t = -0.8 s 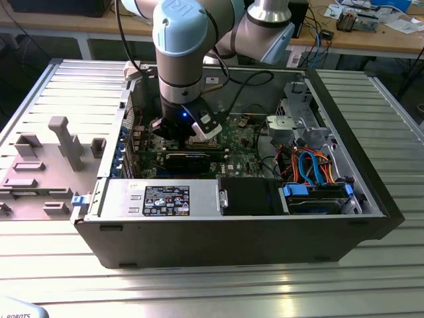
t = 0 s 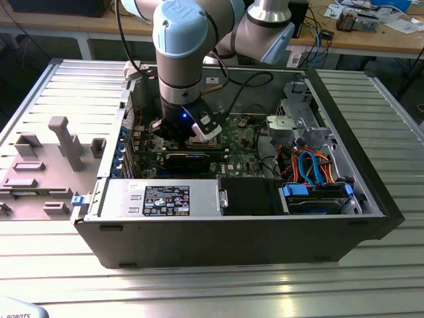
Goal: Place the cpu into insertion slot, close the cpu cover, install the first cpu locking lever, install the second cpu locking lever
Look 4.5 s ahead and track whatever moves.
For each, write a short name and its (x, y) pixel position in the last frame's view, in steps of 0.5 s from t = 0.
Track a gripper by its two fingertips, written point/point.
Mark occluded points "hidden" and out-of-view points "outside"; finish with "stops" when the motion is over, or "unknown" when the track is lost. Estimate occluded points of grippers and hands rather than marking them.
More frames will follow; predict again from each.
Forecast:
gripper: (182, 146)/(182, 146) (182, 147)/(182, 147) (182, 146)/(182, 146) (186, 144)/(185, 144) (192, 141)/(192, 142) (198, 140)/(198, 140) (202, 139)/(202, 139) (202, 132)/(202, 132) (203, 128)/(202, 128) (203, 128)/(202, 128)

